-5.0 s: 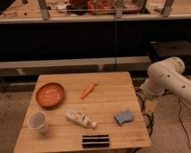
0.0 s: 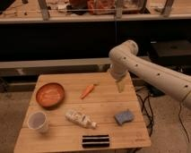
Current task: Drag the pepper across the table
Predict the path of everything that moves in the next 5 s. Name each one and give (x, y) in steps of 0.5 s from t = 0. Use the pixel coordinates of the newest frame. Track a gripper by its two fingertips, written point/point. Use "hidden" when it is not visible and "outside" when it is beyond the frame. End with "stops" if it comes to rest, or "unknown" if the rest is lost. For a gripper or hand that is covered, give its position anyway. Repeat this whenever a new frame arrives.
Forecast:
robot's right gripper: (119, 90)/(108, 74) (118, 89)/(106, 73) (117, 88)/(104, 72) (115, 87)/(103, 72) (114, 86)/(101, 72) (113, 86)/(99, 73) (112, 86)/(97, 74) (110, 86)/(95, 75) (109, 87)/(93, 76) (108, 87)/(92, 78) (106, 87)/(90, 79)

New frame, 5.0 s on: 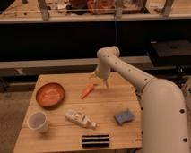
robot's right gripper: (106, 87)/(90, 79) (101, 88)/(84, 81) (99, 89)/(83, 83) (98, 89)/(82, 84) (97, 89)/(80, 85) (96, 90)/(80, 86) (96, 90)/(80, 86) stops

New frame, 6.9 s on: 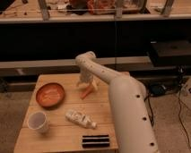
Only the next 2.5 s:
robot's right gripper: (94, 91)/(77, 87) (93, 91)/(77, 87) (94, 91)/(79, 86) (91, 90)/(81, 87) (88, 89)/(85, 88) (87, 89)/(86, 89)

